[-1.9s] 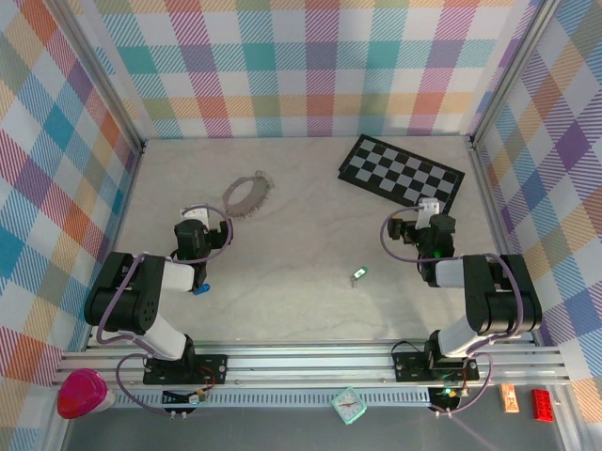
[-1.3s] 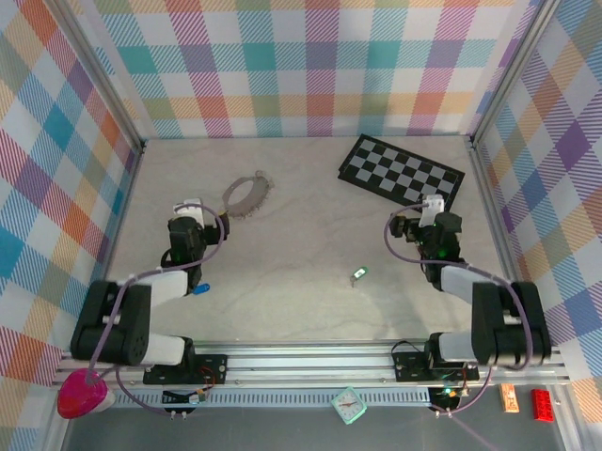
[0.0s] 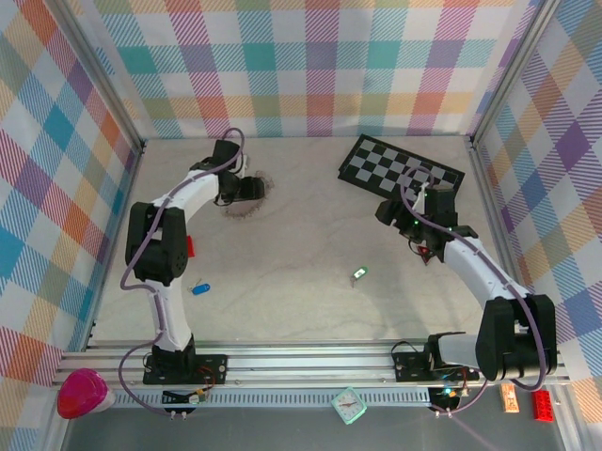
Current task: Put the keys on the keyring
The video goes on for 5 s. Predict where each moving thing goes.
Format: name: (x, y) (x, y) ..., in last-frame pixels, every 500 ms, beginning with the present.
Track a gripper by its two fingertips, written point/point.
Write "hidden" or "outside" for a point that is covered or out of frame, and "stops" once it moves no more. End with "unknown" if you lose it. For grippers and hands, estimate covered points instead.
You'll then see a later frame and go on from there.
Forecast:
metal keyring plate with small rings: (248, 195) (248, 195) (248, 195) (248, 195) (248, 195) (252, 209) (283, 229) (298, 247) (302, 251) stops
robot's left gripper: (242, 196)/(260, 194) (249, 208)/(264, 209) (248, 214)/(257, 215) (246, 211)/(252, 212) (248, 211)/(248, 211) (260, 216)/(260, 216) (294, 236)/(294, 236) (312, 257)/(312, 257) (295, 245)/(315, 241) (278, 270)/(293, 275) (283, 272)/(292, 275)

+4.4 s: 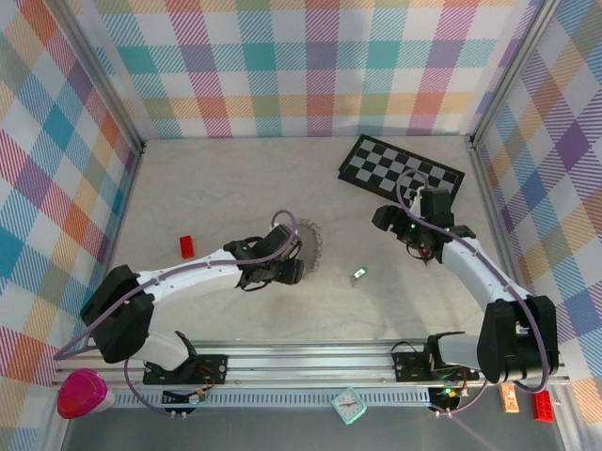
robot's left gripper: (278, 264)/(295, 269) (281, 274)/(292, 277) (287, 268)/(293, 269) (286, 271)/(290, 273) (287, 269)/(287, 269) (290, 243)/(290, 243) (293, 229)/(293, 230) (301, 239)/(301, 239) (302, 241)/(302, 241) (301, 239)/(301, 239) (296, 237)/(296, 238)
robot's right gripper: (376, 219)/(395, 230) (376, 218)/(396, 230) (376, 219)/(396, 230) (377, 219)/(397, 231) (378, 218)/(397, 229) (368, 210)/(385, 211) (335, 217)/(342, 202) (314, 238)/(314, 229) (307, 245)/(306, 238) (312, 248)/(313, 238) (347, 268)/(358, 267)

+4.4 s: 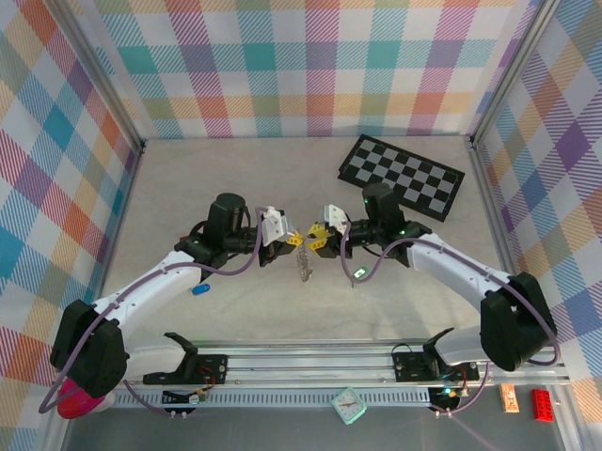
robot's right gripper: (308, 247)/(308, 237) (342, 257)/(352, 254) (351, 281)/(362, 279) (351, 277)/(358, 276) stops

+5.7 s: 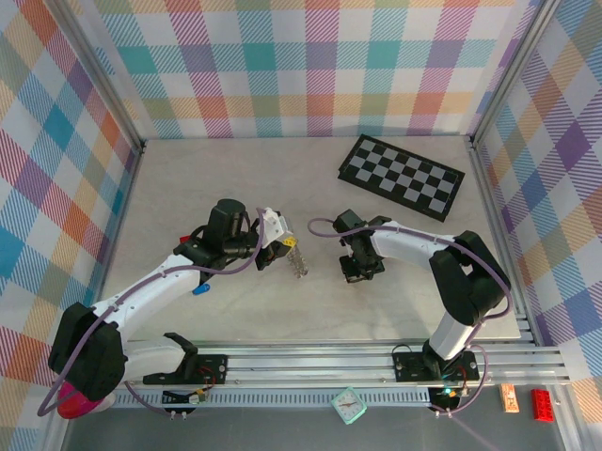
metal keyring plate with small rings: (295, 256) (294, 257) (293, 259) (295, 262) (297, 267) stops
key with green tag: (358, 275) (347, 263) (334, 253) (315, 257) (307, 260) stops
robot's left gripper: (294, 243)/(294, 243) (294, 244)/(294, 244) (291, 245)/(291, 245) (294, 250)/(294, 250) (297, 255)/(297, 255) stops
robot's right gripper: (355, 279)/(357, 278) (354, 262)/(354, 262) (332, 247)/(332, 247) (317, 253)/(317, 253) (308, 257)/(308, 257) (302, 255)/(302, 255) (304, 254)/(304, 254) (304, 256)/(304, 256) (303, 258)/(303, 258) (303, 257)/(303, 257) (306, 255)/(310, 251)

